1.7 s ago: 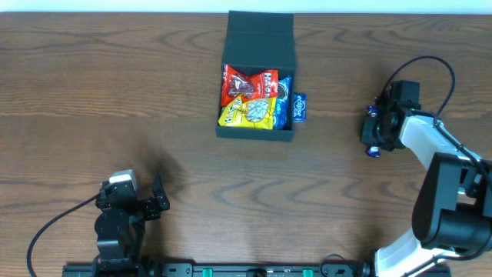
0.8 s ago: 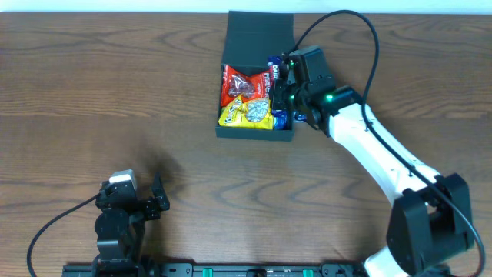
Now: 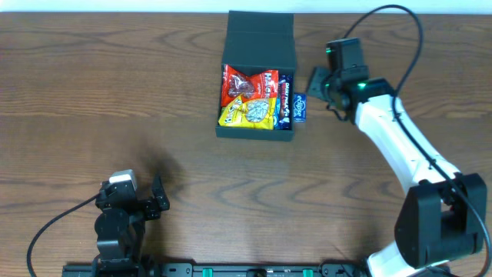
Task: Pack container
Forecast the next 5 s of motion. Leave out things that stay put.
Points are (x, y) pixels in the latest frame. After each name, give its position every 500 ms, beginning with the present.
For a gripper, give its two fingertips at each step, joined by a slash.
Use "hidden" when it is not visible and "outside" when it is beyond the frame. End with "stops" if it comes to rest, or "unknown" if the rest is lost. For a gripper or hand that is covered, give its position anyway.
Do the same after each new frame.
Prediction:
dark green box with hinged lid: (257, 76) (255, 76) (249, 76) (242, 77) stops
Dairy Milk chocolate bar: (284, 102) (282, 102) (275, 103) (267, 104) stops
blue Eclipse gum pack: (300, 107) (299, 107) (299, 107) (298, 108) (300, 108) (302, 91) (285, 76) (257, 95) stops
left gripper: (123, 177)/(158, 175) (123, 177)/(158, 175) (123, 177)/(158, 175) (123, 177)/(158, 175) (123, 177)/(158, 175) (123, 177)/(158, 175) (123, 177)/(158, 175) (123, 177)/(158, 175) (124, 175)/(159, 173) (128, 164)/(166, 163) (127, 146)/(165, 145)
right gripper: (310, 88)/(331, 92) (300, 94)/(318, 97) (289, 101)/(309, 102) (284, 106)/(307, 107) (289, 108)/(307, 108) (294, 90)/(309, 90) (277, 72)/(293, 74) (248, 82)/(265, 85) (256, 79)/(274, 83) (275, 54)/(287, 60) (290, 32)/(297, 39)

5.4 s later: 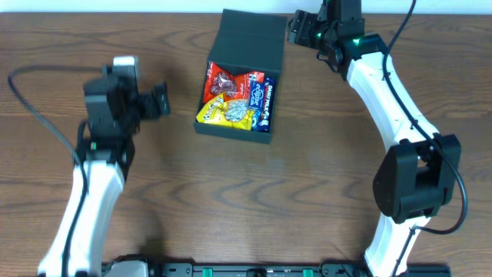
Dairy Milk chocolate bar: (267, 104) (267, 104) (271, 103) (276, 103) stops
blue Eclipse gum pack: (256, 95) (256, 95) (260, 95) (263, 95) stops
left gripper: (129, 83)/(164, 82) (148, 63)/(178, 65) (165, 80)/(190, 83) (182, 96)/(201, 101) (195, 104)/(209, 110) (191, 80)/(201, 85) (187, 56)/(192, 60) (189, 45)/(192, 48) (201, 52)/(203, 55) (209, 54)/(210, 58) (210, 45)/(211, 49)
right gripper: (289, 32)/(296, 39) (288, 35)/(294, 42) (291, 35)/(297, 42) (294, 35)/(299, 43) (296, 37)/(300, 44) (296, 43)/(300, 49) (296, 49)/(299, 54) (293, 56)/(295, 59) (286, 58)/(288, 61) (283, 55)/(284, 58) (284, 45)/(285, 49)

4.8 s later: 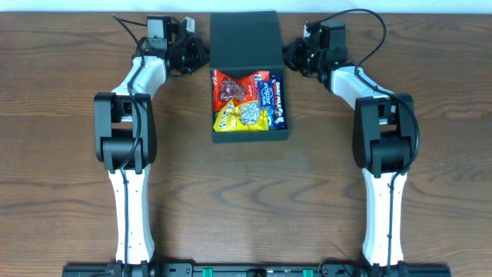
dark green box with hinged lid: (248, 77) (248, 69) (249, 76) (250, 104) stops
left gripper: (211, 52)/(211, 56) (209, 35)/(210, 38) (207, 35)/(208, 39) (200, 48)/(201, 51) (186, 56)/(186, 59) (179, 65)/(179, 69) (184, 137)/(183, 142) (196, 215)/(198, 221) (194, 211)/(212, 224) (182, 203)/(209, 214) (138, 173)/(175, 174)
right gripper: (281, 53)/(283, 57) (287, 32)/(288, 36) (287, 38)/(288, 42) (283, 42)/(284, 45) (297, 30)/(298, 33) (307, 36)/(309, 40) (295, 115)/(297, 120) (306, 194)/(312, 197) (297, 204)/(320, 197) (293, 208)/(324, 197) (293, 208)/(324, 197)

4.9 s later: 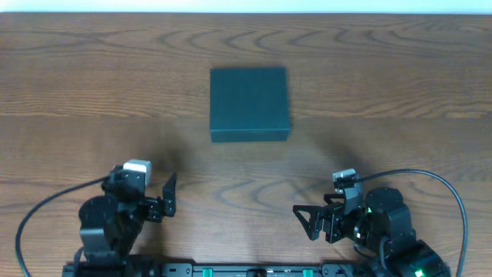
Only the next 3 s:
right gripper: (293, 208)/(324, 197) (293, 208)/(324, 197) (293, 208)/(324, 197) (295, 209)/(327, 199) (307, 203)/(342, 193) stops

